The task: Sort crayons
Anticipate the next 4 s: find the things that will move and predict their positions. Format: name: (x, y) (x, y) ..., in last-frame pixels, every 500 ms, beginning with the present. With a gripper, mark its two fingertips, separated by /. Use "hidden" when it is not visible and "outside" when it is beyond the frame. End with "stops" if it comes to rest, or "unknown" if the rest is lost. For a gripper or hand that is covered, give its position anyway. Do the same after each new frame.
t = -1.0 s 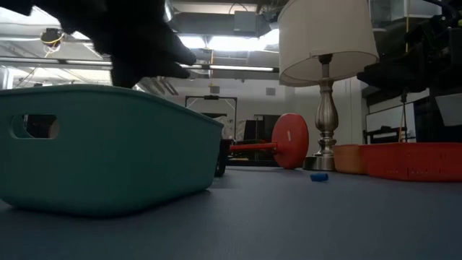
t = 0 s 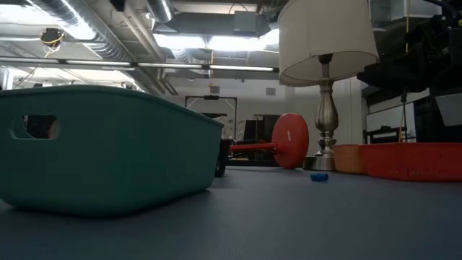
robot's left gripper: outside outside (108, 27)/(108, 27) (116, 55)/(116, 55) (121, 60)/(120, 60) stops

